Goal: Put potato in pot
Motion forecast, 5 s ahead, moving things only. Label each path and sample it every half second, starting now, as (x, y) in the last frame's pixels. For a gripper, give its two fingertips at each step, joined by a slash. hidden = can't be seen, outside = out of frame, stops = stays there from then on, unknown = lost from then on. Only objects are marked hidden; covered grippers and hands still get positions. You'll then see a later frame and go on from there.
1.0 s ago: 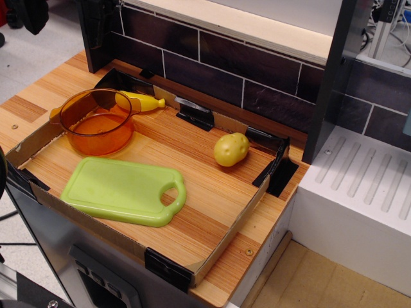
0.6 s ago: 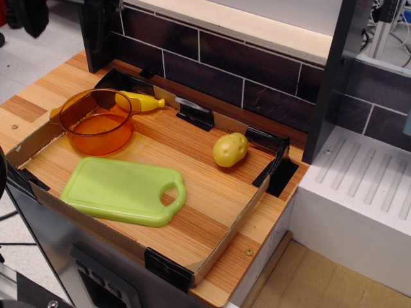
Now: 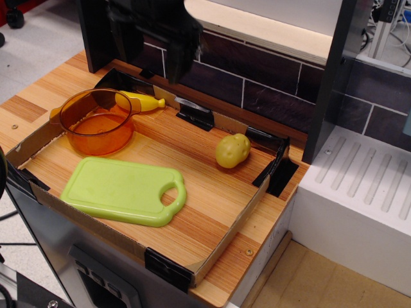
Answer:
yellow potato: (232, 151) (231, 150) (231, 150) (231, 151) (231, 150) (211, 105) (134, 60) (113, 89) (92, 119) (106, 117) (105, 116)
black robot gripper: (130, 61)/(174, 82) (180, 95)/(222, 117) (193, 119)/(233, 141) (206, 143)/(244, 165) (213, 154)/(243, 171) (195, 107)/(227, 125) (119, 66)/(152, 81) (94, 81)/(127, 97) (69, 95)/(103, 113) (76, 94)/(112, 113) (83, 66)/(124, 88)

